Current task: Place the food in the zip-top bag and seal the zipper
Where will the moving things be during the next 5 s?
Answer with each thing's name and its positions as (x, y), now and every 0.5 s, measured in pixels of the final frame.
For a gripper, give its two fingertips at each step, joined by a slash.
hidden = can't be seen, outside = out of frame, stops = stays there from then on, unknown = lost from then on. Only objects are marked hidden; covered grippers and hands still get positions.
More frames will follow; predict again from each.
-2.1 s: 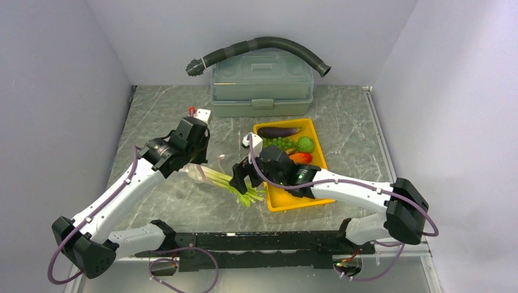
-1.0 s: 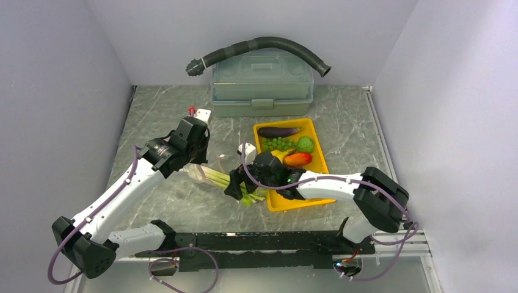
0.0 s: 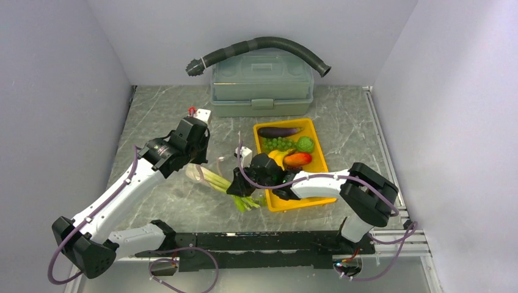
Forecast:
green celery stalk: (220, 184) (221, 179) (223, 171) (220, 170) (219, 170) (217, 172) stops
clear zip-top bag: (197, 168) (197, 166) (198, 164) (195, 168) (192, 172) (192, 175) (193, 179) stops
robot's right gripper: (228, 191)/(229, 190) (230, 187)/(231, 186) (220, 173)/(222, 171) (213, 172)/(214, 171) (208, 170)/(209, 169) (204, 177)/(209, 176) (210, 173)/(222, 170) (216, 158)/(229, 152) (225, 159)/(239, 154) (223, 159)/(236, 155) (218, 148)/(229, 145)

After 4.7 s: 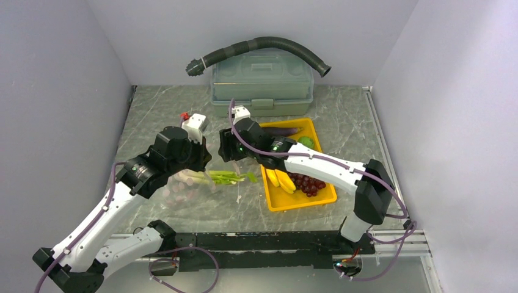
green celery stalk: (215, 176) (215, 173) (215, 171) (220, 166) (217, 164) (216, 169) (208, 171) (210, 161) (205, 170) (207, 172) (209, 179)
clear zip-top bag: (193, 181) (193, 180) (197, 174) (211, 160) (214, 157) (219, 156) (215, 156) (212, 153) (206, 162) (205, 166) (207, 169)
robot's left gripper: (211, 157)/(211, 157) (210, 157)/(210, 157) (210, 157)/(210, 157) (202, 154)/(202, 154) (200, 154)/(200, 154) (197, 154)/(197, 154) (194, 145)/(194, 145) (202, 143)/(202, 143) (197, 144)/(197, 144) (194, 148)/(194, 148) (185, 143)/(201, 149)
robot's right gripper: (220, 152)/(232, 148) (217, 149)/(226, 147) (219, 144)/(219, 144) (217, 127)/(217, 127) (214, 127)/(215, 127) (219, 128)/(219, 128) (217, 122)/(218, 121) (230, 122)/(230, 122) (215, 125)/(216, 125) (212, 130)/(212, 130) (210, 131)/(211, 131)

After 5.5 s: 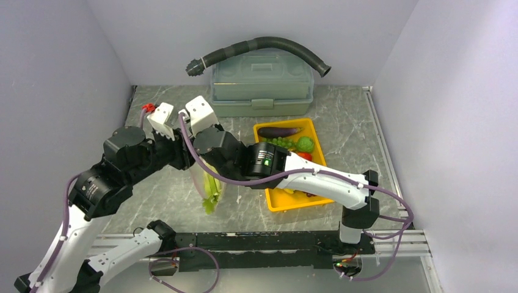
green celery stalk: (210, 185) (210, 185) (208, 187) (207, 195) (202, 203) (198, 214) (194, 224) (194, 222) (205, 212) (210, 209) (202, 202)
clear zip-top bag: (208, 172) (208, 170) (208, 170) (214, 180) (216, 191) (215, 204) (209, 214) (207, 214) (214, 203) (209, 198) (205, 196)
robot's left gripper: (198, 144)/(205, 147) (198, 147)/(198, 147) (205, 145)/(205, 145) (212, 154)/(212, 154) (213, 170)/(213, 170) (210, 182)/(210, 182) (206, 192)/(206, 192) (203, 193)/(203, 193) (195, 182)/(195, 182) (155, 180)/(155, 180) (164, 169)/(164, 169)
robot's right gripper: (204, 133)/(204, 133) (207, 143)/(214, 138) (234, 158)/(254, 140) (257, 154)/(279, 136) (266, 179)/(283, 154) (263, 209)/(269, 178) (264, 217)/(266, 188) (263, 204)/(263, 204) (268, 185)/(268, 185) (257, 184)/(257, 183) (262, 160)/(262, 159)

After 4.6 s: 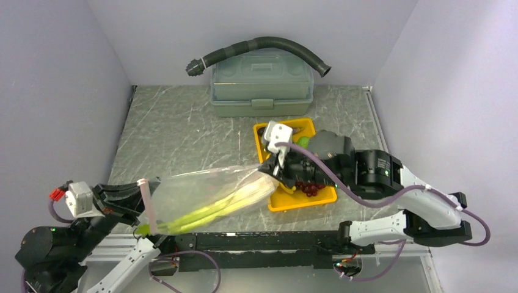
green celery stalk: (210, 210) (198, 199) (192, 201) (182, 203) (182, 194) (186, 191) (186, 194) (178, 196) (173, 190) (178, 188) (185, 187)
clear zip-top bag: (206, 199) (204, 194) (204, 192) (201, 195) (194, 189) (195, 185) (200, 187) (196, 185) (189, 174) (194, 165) (192, 159)
robot's left gripper: (158, 176)/(158, 176) (162, 168)/(162, 168) (163, 167)/(163, 167) (160, 166)/(160, 166) (160, 167)/(160, 167) (163, 167)/(163, 167) (167, 164)/(167, 164) (177, 157)/(177, 157) (182, 148)/(182, 148) (185, 141)/(185, 141) (182, 137)/(182, 137)
robot's right gripper: (259, 167)/(259, 167) (260, 175)/(260, 175) (256, 174)/(256, 174) (245, 176)/(245, 176) (246, 171)/(246, 171) (244, 163)/(244, 162) (245, 169)/(245, 169) (243, 171)/(244, 168) (237, 171)/(250, 154) (247, 159)/(264, 142) (232, 167)/(246, 151)

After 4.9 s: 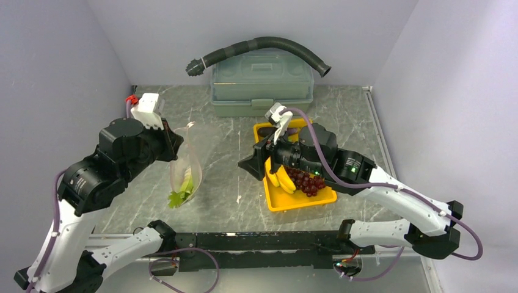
green celery stalk: (184, 186) (190, 188) (186, 190) (190, 190) (206, 193) (210, 192) (203, 193) (202, 191) (202, 190) stops
clear zip-top bag: (192, 159) (191, 159) (186, 160) (185, 163) (192, 168) (197, 172) (194, 172) (197, 170) (200, 168) (202, 166) (206, 161)
robot's left gripper: (183, 138)/(183, 138) (182, 138)/(182, 138) (178, 140)/(178, 140) (175, 142)/(175, 142) (170, 153)/(181, 153) (175, 165)/(188, 164) (180, 172)/(185, 171) (180, 172)/(186, 172) (183, 167)/(183, 167) (190, 166)/(190, 166) (201, 163)/(201, 163)
robot's right gripper: (238, 163)/(253, 147) (210, 178)/(224, 161) (189, 161)/(204, 150) (188, 161)/(191, 158) (199, 155)/(199, 155) (199, 154)/(199, 154) (201, 152)/(201, 152) (199, 140)/(199, 140) (207, 152)/(207, 152) (211, 160)/(227, 151) (228, 171)/(240, 158)

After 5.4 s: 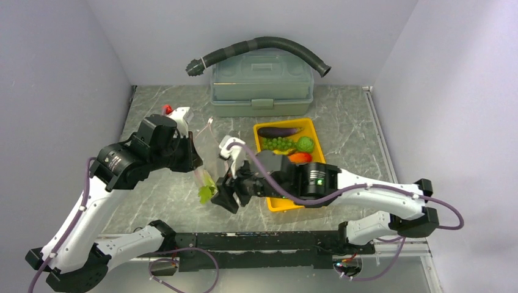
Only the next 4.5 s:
clear zip-top bag: (209, 157) (210, 158) (211, 159) (212, 160) (215, 161) (216, 162) (211, 163) (210, 163) (211, 167) (211, 168)
robot's right gripper: (212, 199)/(222, 183) (199, 204)/(212, 184) (195, 204)/(206, 187) (207, 193)/(210, 188) (210, 187)/(210, 186) (211, 174)/(212, 174) (212, 170)/(212, 170) (210, 174)/(217, 169) (213, 167)/(221, 161) (212, 170)/(216, 166)

